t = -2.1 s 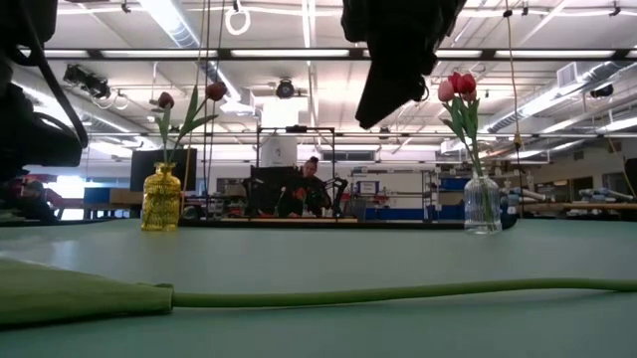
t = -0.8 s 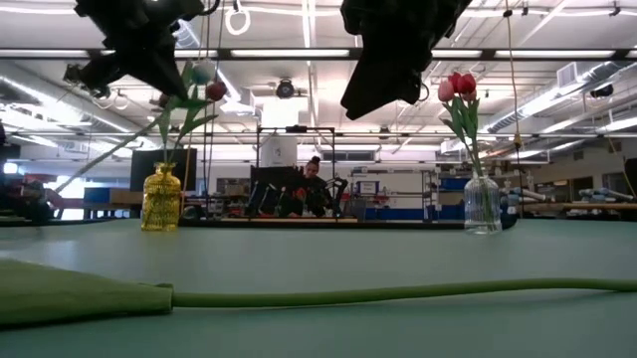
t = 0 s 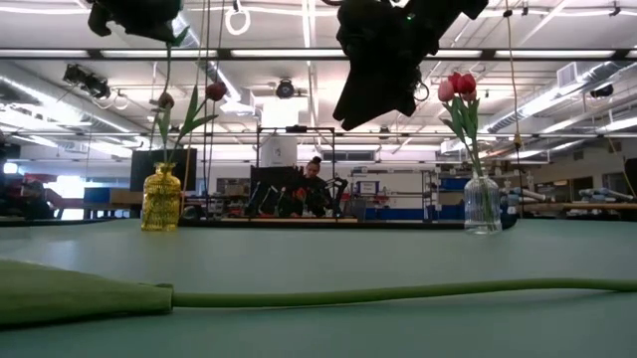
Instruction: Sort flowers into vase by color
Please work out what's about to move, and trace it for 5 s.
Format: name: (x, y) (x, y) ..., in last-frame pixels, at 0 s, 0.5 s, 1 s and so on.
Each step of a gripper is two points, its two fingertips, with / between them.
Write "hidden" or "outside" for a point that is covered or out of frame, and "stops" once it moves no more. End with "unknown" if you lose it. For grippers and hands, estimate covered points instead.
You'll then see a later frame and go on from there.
light blue tulip: (172, 55) (180, 72) (184, 98) (180, 125) (179, 131) stops
white tulip: (199, 296) (199, 296) (199, 296) (199, 296) (199, 296) (199, 296) (199, 296) (205, 251) (248, 249) (275, 184) (260, 68)
robot's left gripper: (175, 41)/(176, 41) (182, 53)/(183, 53) (189, 77)/(190, 76) (169, 97)/(184, 95) (136, 100)/(154, 90) (163, 121)/(178, 96) (165, 102)/(161, 70) (83, 88)/(48, 40) (81, 93)/(46, 45) (153, 64)/(148, 21) (225, 33)/(228, 4)
robot's right gripper: (337, 119)/(344, 130) (337, 126)/(344, 134) (337, 129)/(345, 137) (338, 131)/(347, 140) (341, 132)/(350, 141) (325, 89)/(331, 107) (302, 90)/(299, 120) (372, 289)/(353, 291) (366, 306)/(363, 304) (314, 164)/(314, 165) (257, 22)/(258, 23)

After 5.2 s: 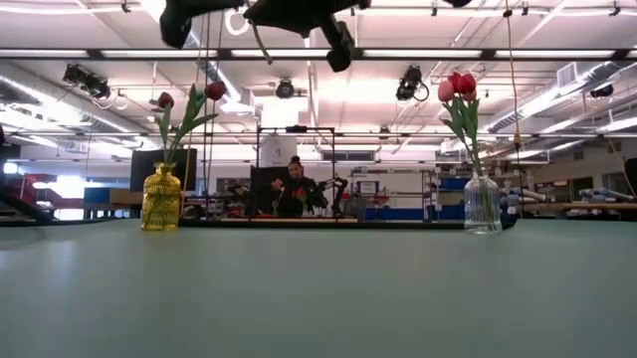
white tulip: (254, 22) (259, 24) (265, 27) (249, 18) (208, 28) (174, 62) (157, 66) (162, 87) (164, 104) (165, 121) (164, 122)
robot's left gripper: (243, 7)/outside (252, 13)/outside (252, 0)/outside outside (233, 29)/(234, 28) (186, 63)/(187, 63) (168, 60)/(169, 60) (177, 75)/(177, 75) (177, 106)/(183, 105) (170, 116)/(189, 101) (223, 30)/(225, 18)
robot's right gripper: (248, 17)/(249, 17) (242, 25)/(242, 25) (257, 10)/(258, 11) (250, 4)/(251, 4) (250, 69)/(260, 84) (269, 114)/(282, 129) (282, 126)/(293, 140) (284, 126)/(295, 139) (285, 127)/(295, 142) (318, 74)/(325, 91) (395, 10)/(396, 11)

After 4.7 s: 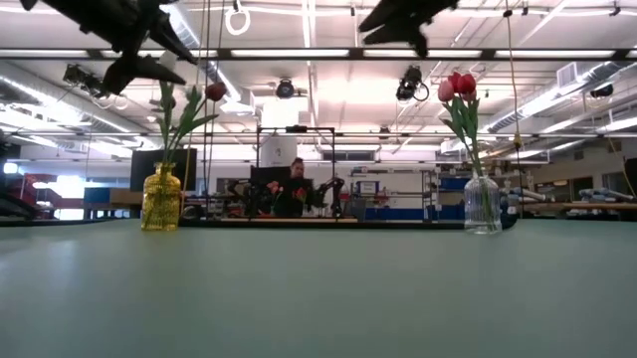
robot's left gripper: (185, 85)/(197, 66) outside (269, 10)/(269, 10) (234, 70)/(234, 70) (209, 76)/(209, 76) (209, 97)/(209, 97) (198, 84)/(198, 84) (176, 86)/(176, 86) (166, 99)/(166, 99) stops
robot's right gripper: (354, 34)/(359, 46) outside (450, 37)/(450, 39) (463, 57)/(463, 58) (491, 67)/(491, 67) (498, 92)/(498, 92) (507, 82)/(507, 82) (511, 82)/(511, 82) (503, 85)/(503, 85) (506, 76)/(503, 80) (506, 76)/(503, 80)

